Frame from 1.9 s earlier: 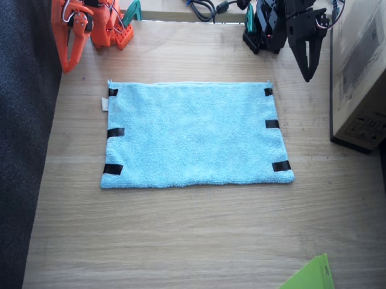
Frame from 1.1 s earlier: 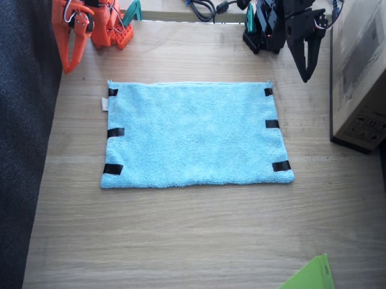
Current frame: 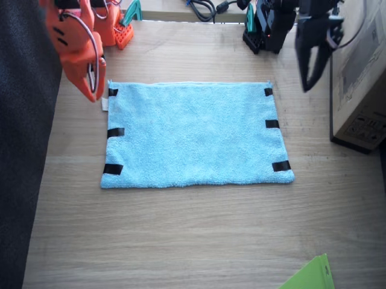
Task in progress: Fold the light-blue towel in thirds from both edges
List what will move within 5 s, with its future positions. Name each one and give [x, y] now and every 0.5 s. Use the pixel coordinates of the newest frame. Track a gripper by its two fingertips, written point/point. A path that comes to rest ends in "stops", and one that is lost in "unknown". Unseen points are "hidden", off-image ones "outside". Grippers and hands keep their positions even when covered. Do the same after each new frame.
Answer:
left gripper: [93, 101]/[98, 99] [97, 105]/[105, 102] [101, 108]/[113, 104] [104, 112]/[119, 106] [105, 113]/[120, 107] [106, 114]/[121, 108] [107, 115]/[122, 109] [107, 116]/[123, 110] [107, 116]/[123, 110] [110, 114]/[118, 111] [111, 113]/[117, 111]
right gripper: [304, 92]/[307, 90] [295, 94]/[302, 94] [286, 96]/[298, 97] [278, 98]/[293, 100] [273, 99]/[288, 102] [269, 101]/[284, 105] [269, 104]/[283, 108] [267, 106]/[280, 111] [268, 106]/[279, 110] [267, 105]/[273, 106] [268, 104]/[273, 104]

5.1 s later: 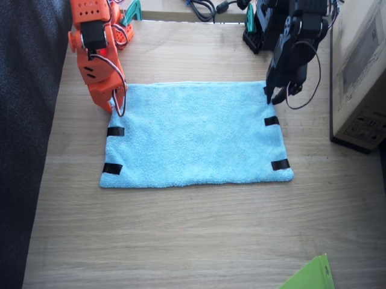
light-blue towel: [194, 134] [194, 134] [187, 134] [181, 134] [178, 134] [177, 134] [176, 134] [182, 134] [189, 133] [193, 132] [195, 132]
left gripper: [111, 113]/[117, 111] [112, 105]/[118, 103] [115, 105]/[121, 102] [118, 104]/[124, 101] [118, 105]/[125, 102] [118, 105]/[125, 102] [119, 106]/[125, 103] [136, 104]/[141, 101] [154, 102]/[157, 100] [168, 103]/[171, 101] [178, 106]/[181, 104]
right gripper: [268, 104]/[273, 104] [265, 101]/[270, 101] [242, 91]/[246, 92] [219, 81]/[223, 84] [205, 85]/[209, 89] [200, 87]/[206, 93] [197, 88]/[205, 97] [229, 97]/[236, 102] [262, 105]/[267, 107] [280, 110]/[284, 109] [278, 109]/[281, 108]

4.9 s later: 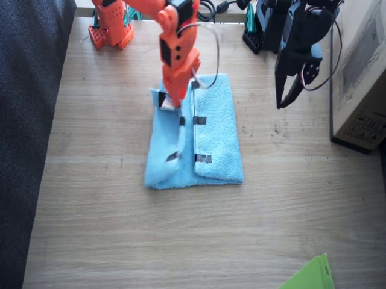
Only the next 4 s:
left gripper: [177, 108]/[180, 105] [183, 101]/[187, 97] [195, 86]/[198, 81] [204, 75]/[207, 71] [90, 118]/[93, 116] [81, 100]/[84, 98] [71, 82]/[74, 81] [66, 74]/[69, 72] [65, 73]/[68, 72]
right gripper: [278, 109]/[282, 108] [277, 109]/[280, 108] [275, 110]/[279, 109] [275, 110]/[279, 109] [296, 100]/[299, 98] [297, 92]/[300, 91] [298, 85]/[301, 84] [300, 82]/[303, 80] [303, 81]/[305, 80]

